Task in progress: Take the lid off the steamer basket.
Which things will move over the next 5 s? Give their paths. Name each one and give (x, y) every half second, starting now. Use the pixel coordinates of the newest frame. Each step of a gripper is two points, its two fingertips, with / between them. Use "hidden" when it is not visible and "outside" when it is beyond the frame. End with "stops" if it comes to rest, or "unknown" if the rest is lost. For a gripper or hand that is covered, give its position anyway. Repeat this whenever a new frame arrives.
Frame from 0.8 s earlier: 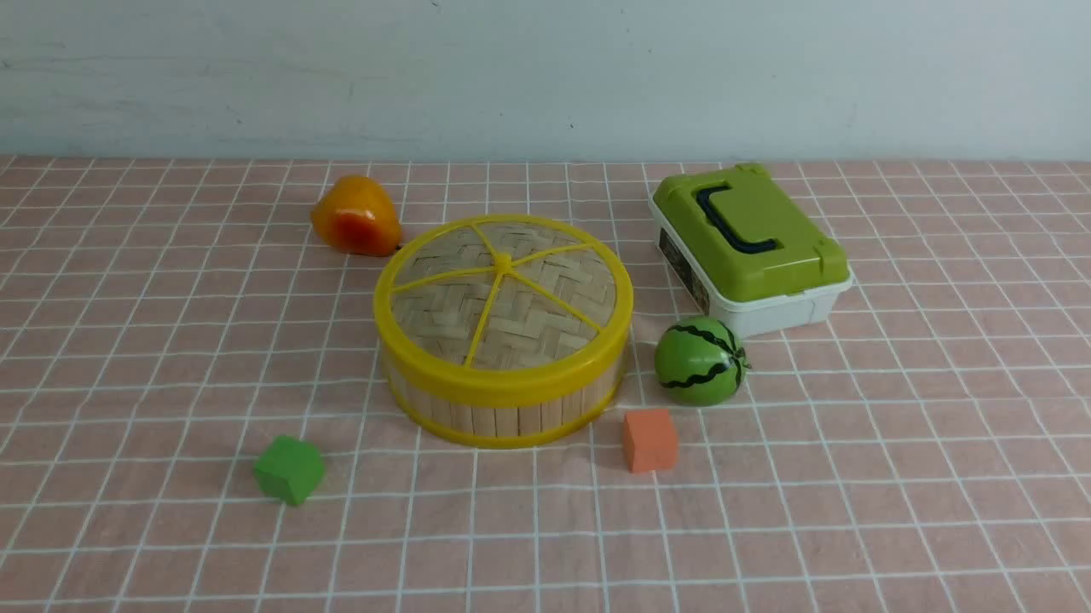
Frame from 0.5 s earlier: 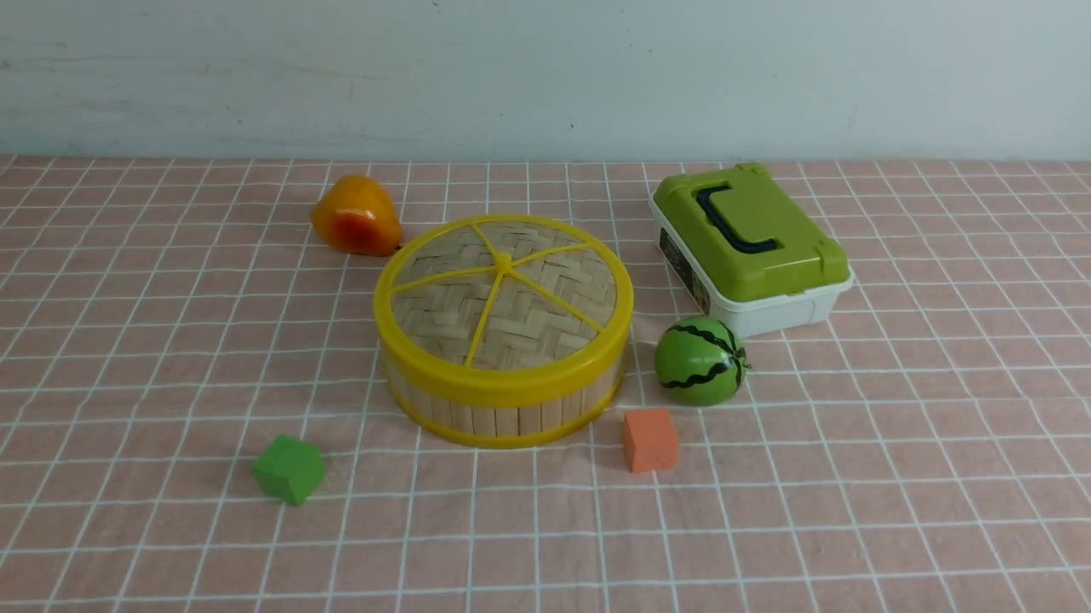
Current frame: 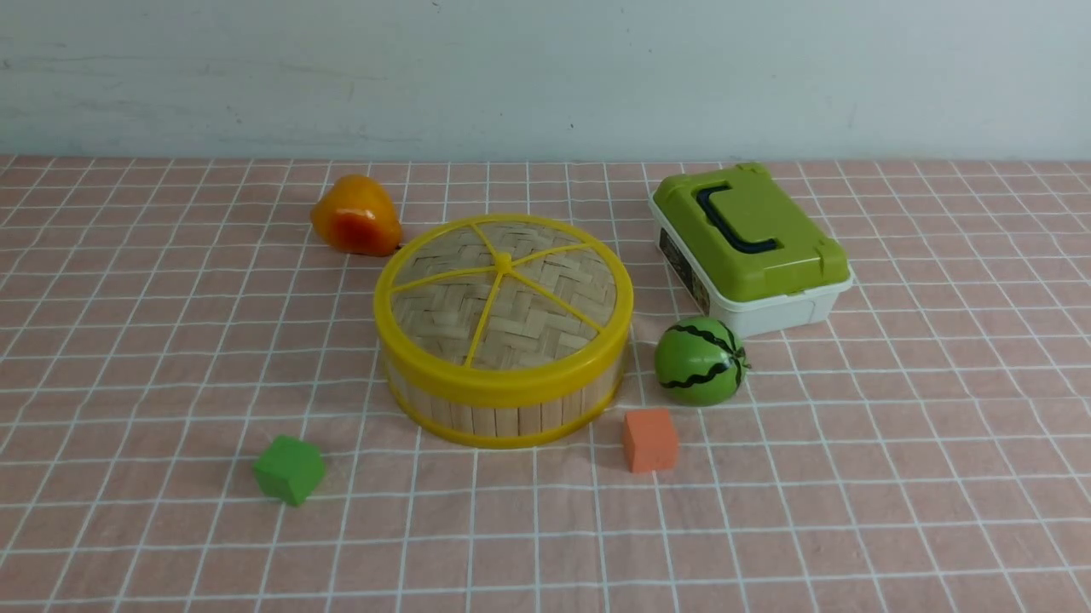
yellow-rimmed woven bamboo lid: (503, 301) (503, 301) (503, 301) (503, 301) (503, 301) (503, 301) (503, 301) (503, 301) (502, 293) (500, 273) (498, 253)
robot's left gripper: outside outside outside outside outside (278, 246)/(290, 243) (475, 217)/(496, 220) (505, 236)/(558, 251) (504, 243)/(545, 256) (521, 249)/(536, 254) (518, 232)/(533, 236)

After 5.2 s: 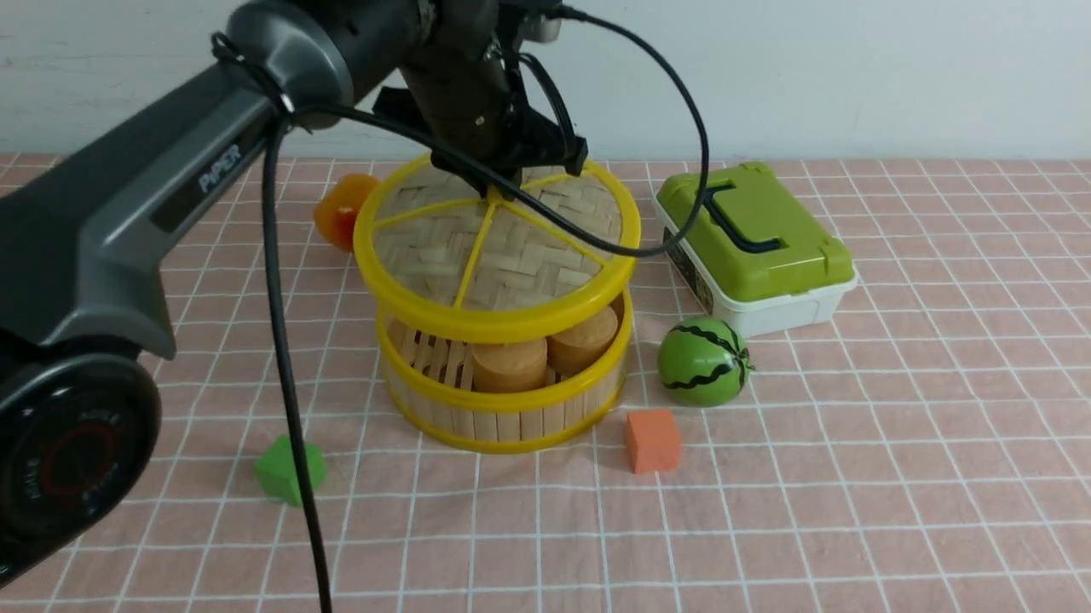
yellow-rimmed woven bamboo lid: (498, 245) (328, 260) (184, 293) (223, 331) (247, 359) stops
robot's left gripper: (508, 174)/(524, 178) (367, 128)/(384, 132) (185, 233)/(202, 233) (230, 272)/(245, 271) (243, 303)/(274, 300) outside outside outside outside outside outside

